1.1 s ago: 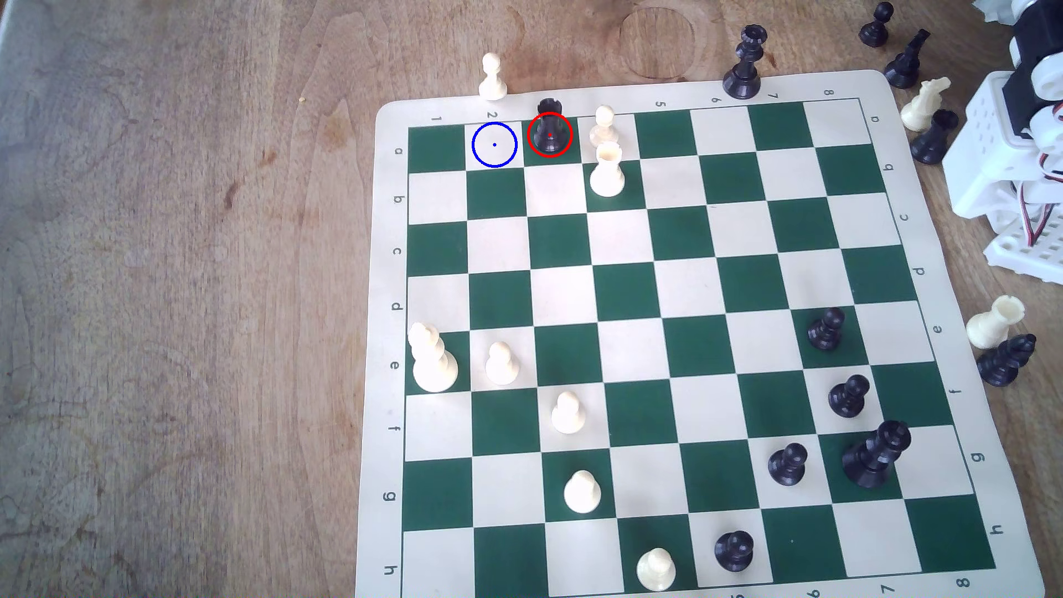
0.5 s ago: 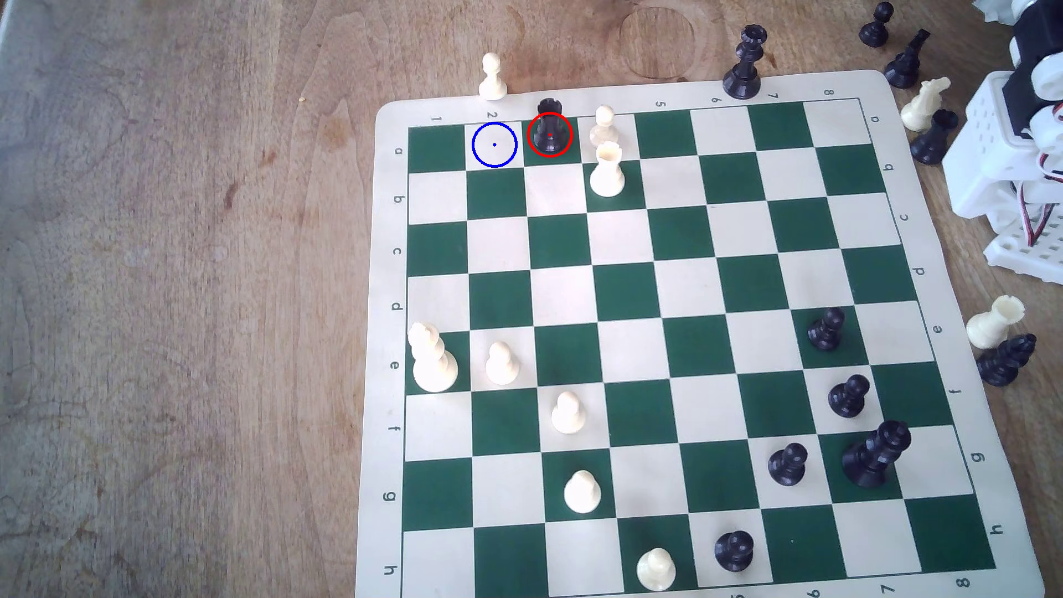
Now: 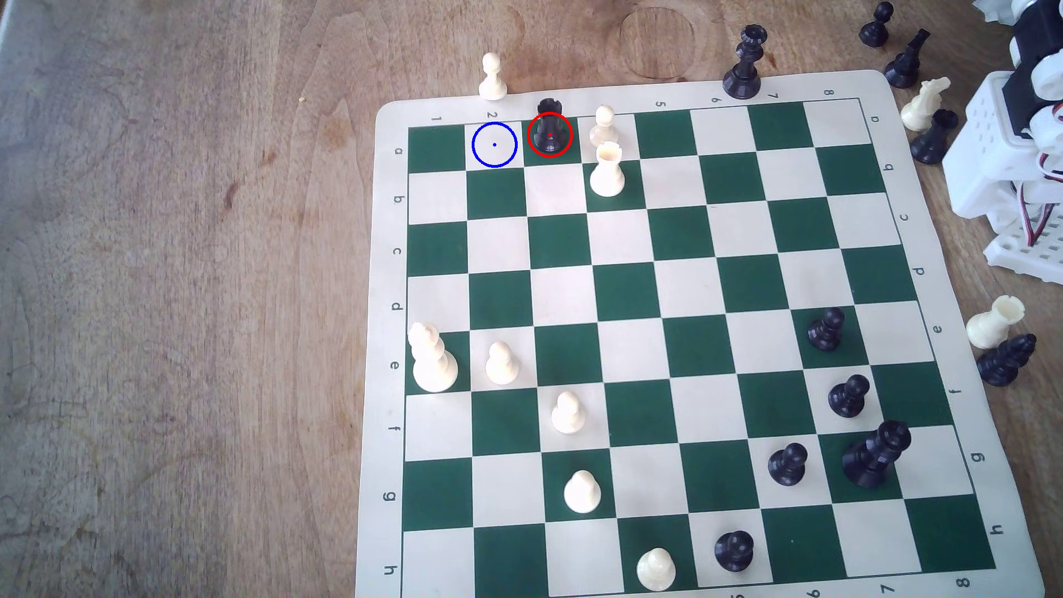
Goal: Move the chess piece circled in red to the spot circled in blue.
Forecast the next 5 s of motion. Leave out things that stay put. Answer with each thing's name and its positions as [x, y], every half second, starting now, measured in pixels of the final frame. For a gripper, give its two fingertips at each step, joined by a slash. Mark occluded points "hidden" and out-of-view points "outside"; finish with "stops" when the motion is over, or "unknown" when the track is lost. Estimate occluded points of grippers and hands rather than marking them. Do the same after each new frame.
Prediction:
gripper: outside outside outside [540, 54]/[541, 47] [536, 83]/[540, 68] [544, 100]/[548, 83] [541, 113]/[546, 94] [537, 127]/[542, 107] [544, 130]/[548, 112] stops

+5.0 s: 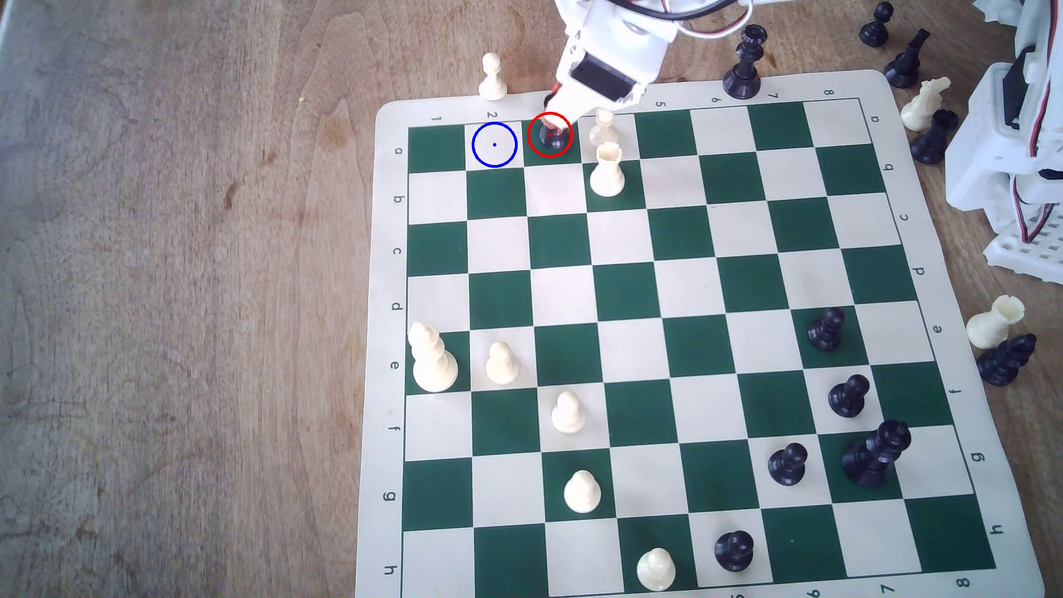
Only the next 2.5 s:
black rook: [555, 121] [487, 92] [481, 100] [489, 117] [493, 129] [497, 135]
gripper: [546, 124]/[549, 113] [475, 52]/[478, 40] [487, 120]/[489, 108] [483, 121]/[486, 109] [483, 127]/[485, 116] [486, 136]/[488, 125]

